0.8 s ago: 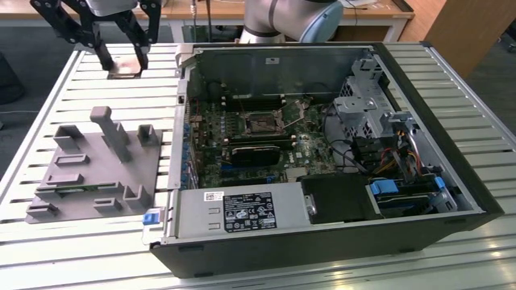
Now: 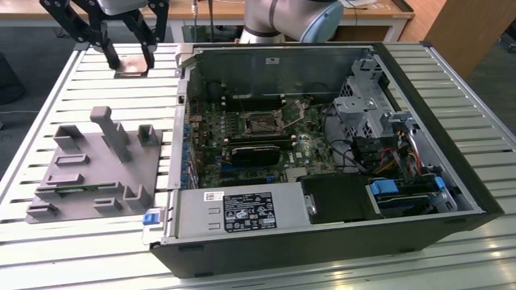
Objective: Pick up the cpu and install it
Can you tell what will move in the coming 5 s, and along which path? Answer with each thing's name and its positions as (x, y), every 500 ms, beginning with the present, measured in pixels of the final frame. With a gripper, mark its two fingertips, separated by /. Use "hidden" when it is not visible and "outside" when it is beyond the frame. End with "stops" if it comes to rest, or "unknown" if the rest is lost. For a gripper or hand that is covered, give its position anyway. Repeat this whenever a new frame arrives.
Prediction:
square silver CPU: (131, 66) (136, 65) (141, 65) (146, 64) (153, 61) (161, 58) (168, 55) (176, 52) (181, 51) (187, 50) (193, 47)
gripper: (151, 77)/(121, 78) (155, 76)/(125, 77) (160, 75)/(130, 76) (165, 74)/(135, 75) (171, 71)/(141, 72) (178, 68)/(149, 69) (185, 65)/(157, 66) (192, 63)/(164, 63) (197, 61)/(169, 62) (201, 59)/(174, 60) (207, 56)/(180, 57)

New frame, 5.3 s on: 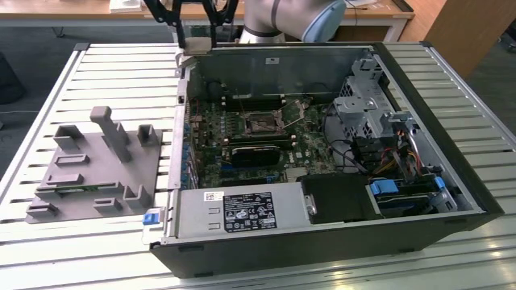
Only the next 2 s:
square silver CPU: (198, 46) (212, 46) (225, 46) (237, 46) (247, 46)
gripper: (212, 55)/(185, 55) (225, 55)/(199, 55) (238, 55)/(212, 55) (251, 54)/(225, 55) (260, 54)/(235, 55)

